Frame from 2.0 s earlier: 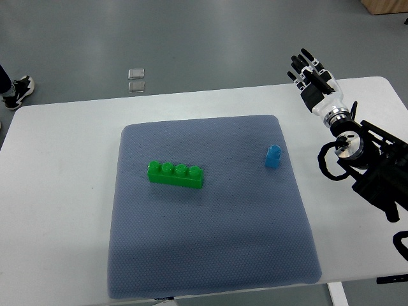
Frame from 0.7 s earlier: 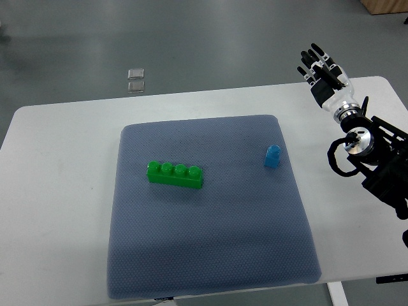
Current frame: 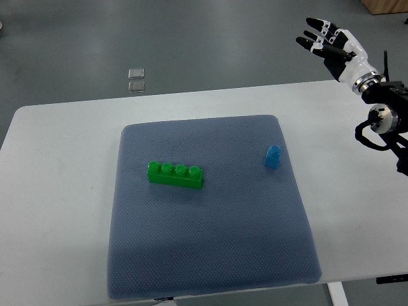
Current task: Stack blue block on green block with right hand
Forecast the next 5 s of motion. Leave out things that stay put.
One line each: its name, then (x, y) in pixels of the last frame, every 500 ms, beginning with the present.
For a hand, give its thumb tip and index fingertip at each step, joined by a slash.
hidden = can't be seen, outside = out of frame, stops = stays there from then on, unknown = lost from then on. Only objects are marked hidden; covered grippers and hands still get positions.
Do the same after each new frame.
right robot hand: (297, 40)/(307, 20) (295, 80)/(284, 50) (306, 118)/(283, 98) (292, 150)/(268, 135) (289, 153)/(265, 139) (285, 156)/(262, 142) (283, 160)/(259, 146) (283, 163)/(258, 151) (281, 163)/(257, 152) (280, 163)/(258, 154) (278, 163)/(259, 156)

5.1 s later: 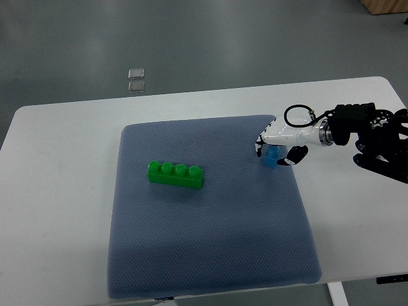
blue block: (271, 157) (269, 156) (268, 156) (257, 141) (200, 142) (181, 157) (179, 163) (178, 166) (176, 167) (174, 169) (170, 171)
right robot hand: (278, 163)/(259, 156) (275, 160)/(259, 156) (274, 159)/(259, 156) (263, 144)/(247, 140) (207, 143)/(189, 143) (188, 157)/(170, 158) (186, 163)/(168, 164) (185, 167)/(167, 167) (183, 169)/(166, 170) (181, 171)/(163, 172) (177, 173)/(159, 174)

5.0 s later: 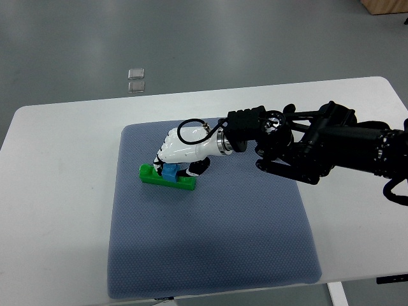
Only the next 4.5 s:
right robot hand: (177, 173)/(159, 174) (178, 173)/(161, 173) (179, 172)/(161, 173) (180, 170)/(162, 170) (185, 170)/(161, 166) (191, 163)/(165, 156) (197, 132)/(173, 116) (206, 92)/(194, 68) (233, 68)/(238, 48) (252, 58)/(264, 45)

